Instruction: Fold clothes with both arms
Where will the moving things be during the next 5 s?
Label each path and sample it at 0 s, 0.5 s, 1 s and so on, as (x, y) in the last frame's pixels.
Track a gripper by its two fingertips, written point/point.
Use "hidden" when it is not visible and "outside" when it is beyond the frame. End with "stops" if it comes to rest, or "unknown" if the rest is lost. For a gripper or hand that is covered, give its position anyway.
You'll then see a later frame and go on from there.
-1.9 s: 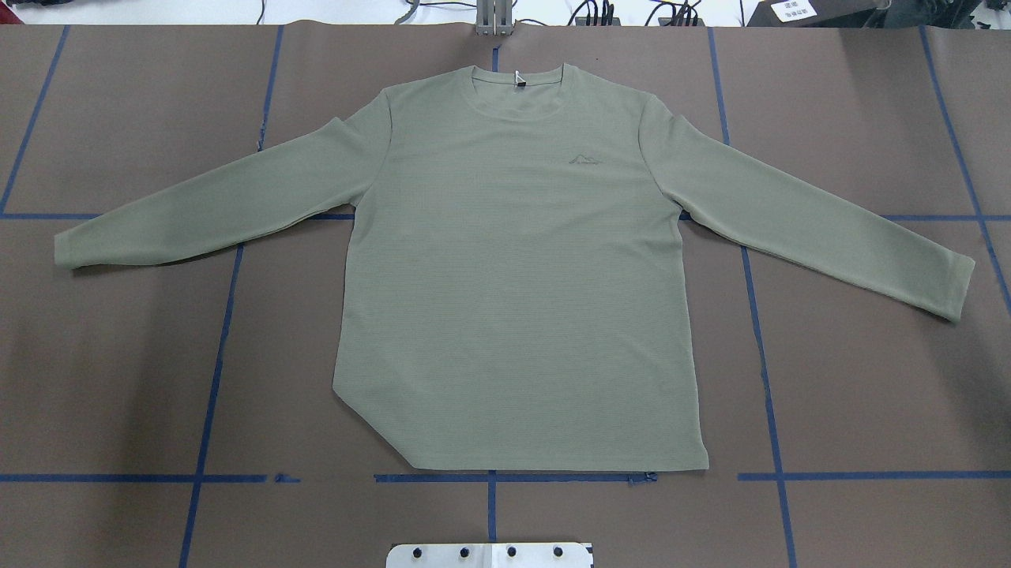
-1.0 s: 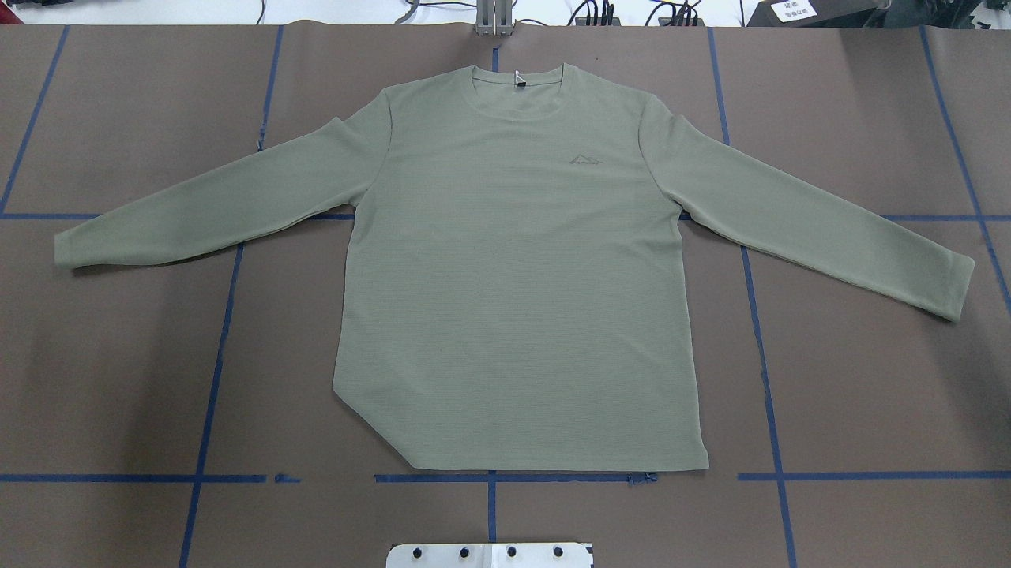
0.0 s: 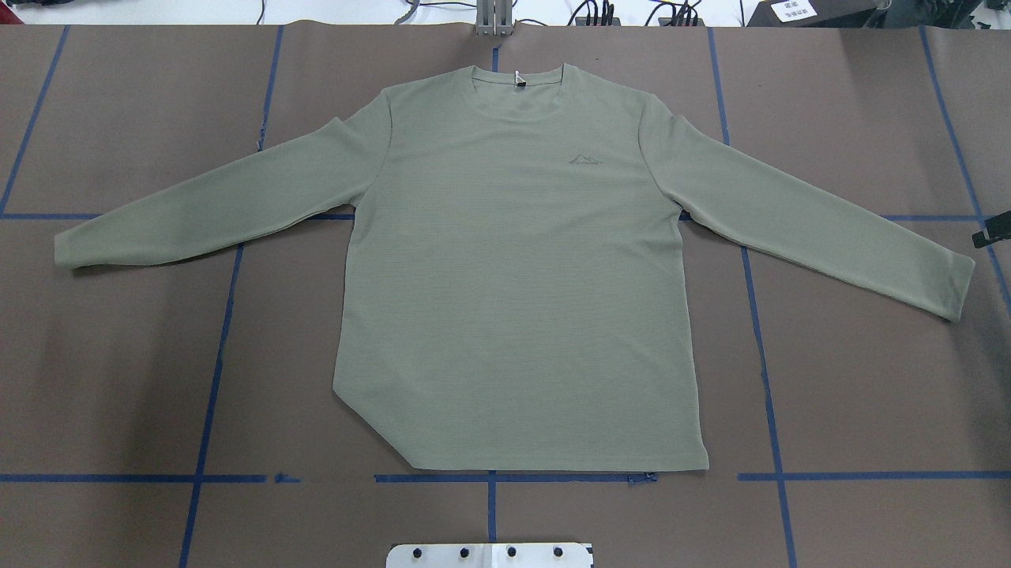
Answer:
green long-sleeve shirt: (515, 265) (515, 265) (515, 265) (515, 265) (515, 265) (511, 265) (486, 265) (470, 266) stops
robot's right gripper: (975, 243)/outside (953, 255)/(1002, 256) (943, 261)/(986, 263) (945, 261)/(967, 262) (952, 260)/(954, 260) (911, 239)/(912, 239) (721, 173)/(723, 174) (486, 112)/(487, 113) (386, 130)/(388, 131) (363, 142)/(369, 145) (338, 130)/(386, 156)

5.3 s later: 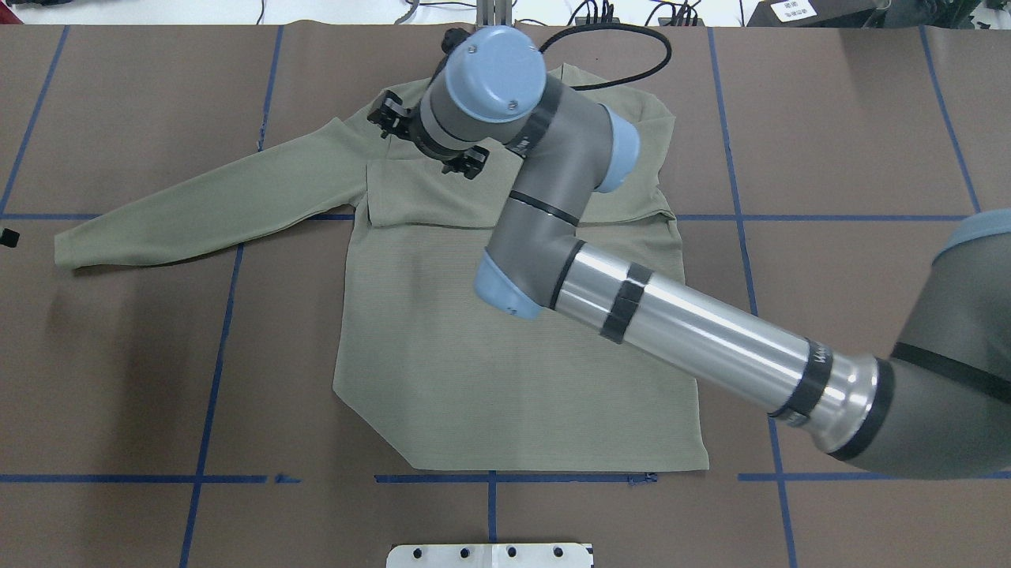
green long-sleeve shirt: (464, 267) (464, 267) (464, 267) (464, 267) (464, 267) (464, 267) (468, 267) (484, 268) (514, 272) stops
robot's left gripper: outside/(15, 243) (30, 235)/(76, 234) (49, 230)/(90, 230) (52, 236)/(87, 236) (55, 240)/(84, 239) (66, 241)/(75, 241) (96, 223)/(96, 223) (213, 175)/(213, 175) (482, 179)/(483, 179) (623, 153)/(624, 152) (636, 180)/(652, 170)
robot's right gripper: (390, 136)/(445, 167) (533, 183)/(585, 205) (587, 194)/(638, 215) (589, 197)/(640, 216) (587, 198)/(638, 218) (587, 199)/(638, 218) (596, 197)/(648, 217) (712, 188)/(763, 204) (828, 189)/(877, 206) (865, 202)/(915, 217) (866, 203)/(916, 219)

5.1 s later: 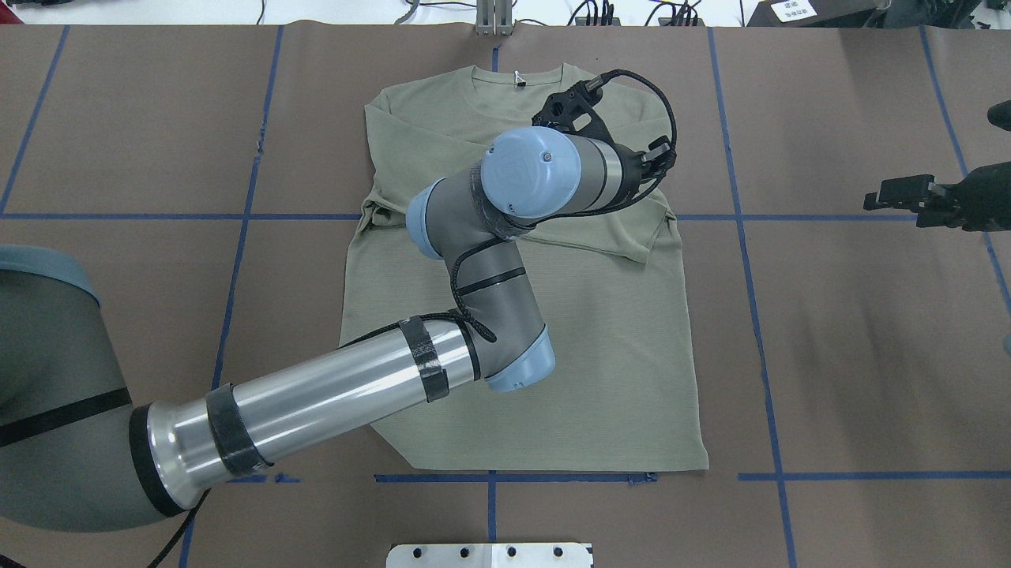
robot's left gripper: (638, 184)/(663, 169) (578, 223)/(629, 191) (488, 257)/(539, 236) (437, 273)/(488, 256) (420, 279)/(471, 262) (416, 281)/(467, 264) (415, 280)/(466, 263) (411, 281)/(462, 264) (408, 280)/(459, 263) (405, 282)/(455, 264) (384, 321)/(429, 290)
robot's right gripper: (865, 202)/(915, 218) (843, 216)/(892, 234) (779, 252)/(825, 279) (716, 346)/(762, 379) (688, 429)/(735, 460) (689, 450)/(734, 478) (676, 452)/(716, 478) (685, 453)/(709, 469) (691, 454)/(712, 467) (700, 463)/(702, 463) (691, 462)/(692, 463)

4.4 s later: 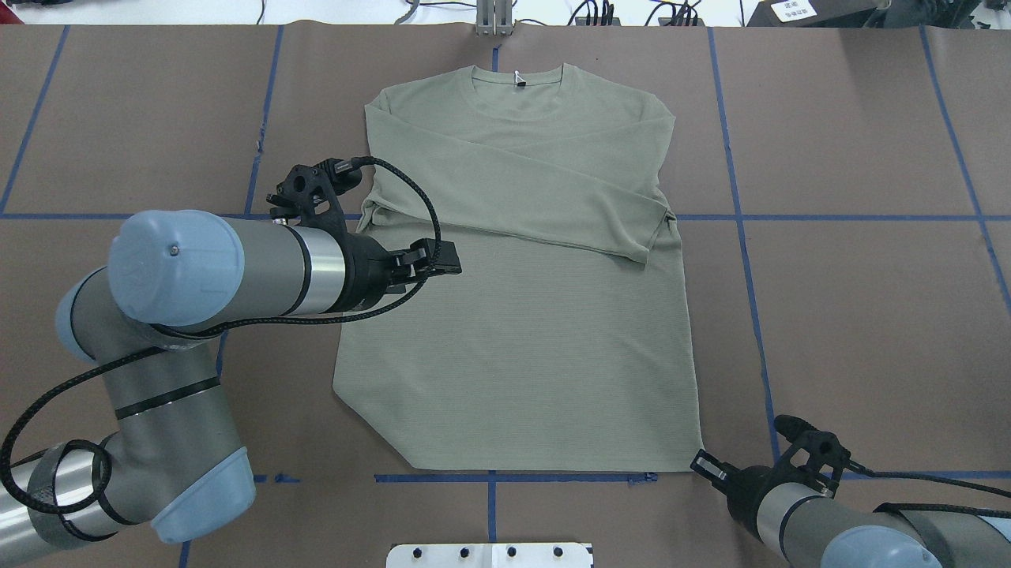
robot's left gripper: (405, 282)/(456, 264) (387, 311)/(433, 281) (350, 370)/(395, 341) (347, 408)/(390, 384) (357, 431)/(395, 411) (365, 446)/(401, 428) (372, 443)/(402, 428) (380, 439)/(401, 429) (396, 423)/(396, 422) (397, 421)/(397, 421) (400, 394)/(400, 394)
robot's right gripper: (700, 462)/(702, 463) (692, 462)/(693, 463) (687, 459)/(688, 460) (688, 452)/(689, 453) (689, 452)/(690, 452) (689, 451)/(690, 452) (690, 451)/(691, 451) (692, 451)/(693, 451) (695, 447)/(696, 448) (722, 440)/(723, 441) (736, 401)/(737, 402)

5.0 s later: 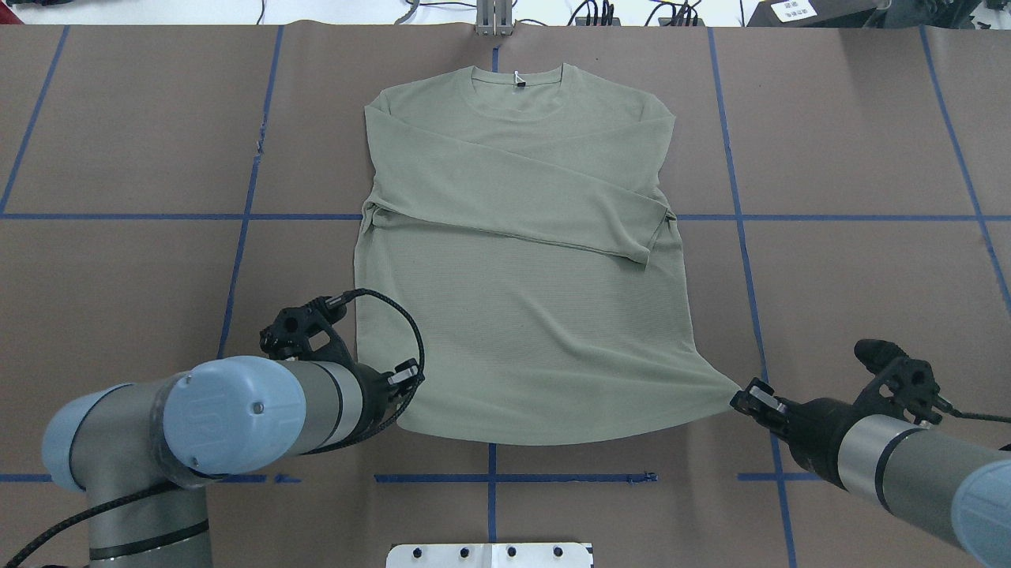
green long-sleeve shirt: (529, 260) (523, 220) (521, 198) (519, 178) (518, 166) stops
robot's left gripper: (400, 397)/(401, 397) (401, 289)/(401, 289) (395, 188)/(395, 188) (395, 105)/(396, 105) (392, 84)/(392, 84) (392, 83)/(398, 80) (379, 79)/(402, 69) stops
robot's right gripper: (736, 403)/(737, 404) (711, 295)/(712, 296) (701, 179)/(702, 180) (697, 112)/(698, 112) (684, 100)/(684, 100) (680, 97)/(682, 98) (670, 89)/(684, 97) (672, 148)/(688, 158) (667, 208)/(690, 223) (660, 224)/(685, 240) (657, 233)/(685, 251)

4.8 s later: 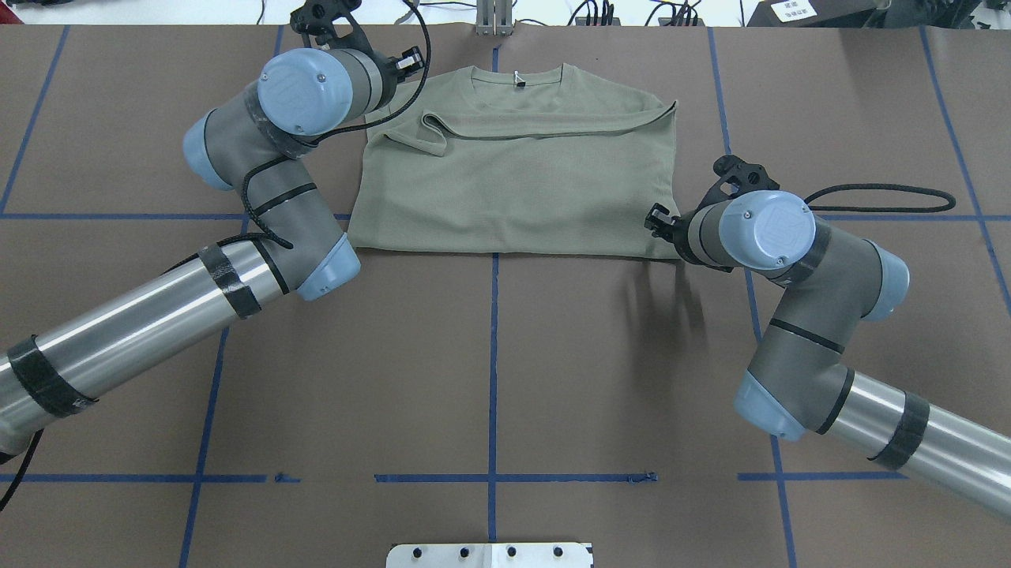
green long-sleeve shirt: (518, 166) (518, 166) (524, 171) (542, 189) (559, 206) (624, 318) (650, 391) (651, 410) stops
robot's left gripper: (385, 79)/(409, 68) (386, 80)/(410, 69) (387, 80)/(411, 69) (386, 80)/(410, 69) (386, 98)/(409, 87) (415, 148)/(438, 136) (435, 215)/(459, 201) (453, 284)/(479, 267) (439, 324)/(470, 306) (437, 360)/(470, 341) (447, 343)/(456, 338)
robot's right gripper: (656, 232)/(684, 249) (661, 236)/(689, 254) (665, 242)/(685, 255) (672, 246)/(673, 247) (720, 324)/(721, 324) (729, 490)/(731, 491) outside outside (713, 491)/(780, 537) (686, 419)/(744, 465) (682, 409)/(739, 455)

